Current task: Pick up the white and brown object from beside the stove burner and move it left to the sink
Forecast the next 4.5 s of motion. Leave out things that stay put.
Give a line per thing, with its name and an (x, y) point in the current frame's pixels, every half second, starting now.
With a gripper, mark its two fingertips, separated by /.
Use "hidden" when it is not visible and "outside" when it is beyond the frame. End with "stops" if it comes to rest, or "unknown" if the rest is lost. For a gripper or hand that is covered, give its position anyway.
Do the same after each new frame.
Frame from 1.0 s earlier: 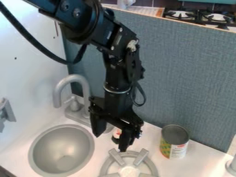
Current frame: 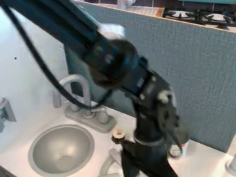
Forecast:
white and brown box: hidden hidden hidden hidden hidden (116, 174) (76, 165) (71, 171) (76, 171) (79, 169)
black robot gripper: outside outside outside outside outside (104, 172)/(131, 176) (60, 161)/(83, 171) (58, 167)/(79, 176) (60, 169)/(82, 176) (62, 166)/(86, 174)

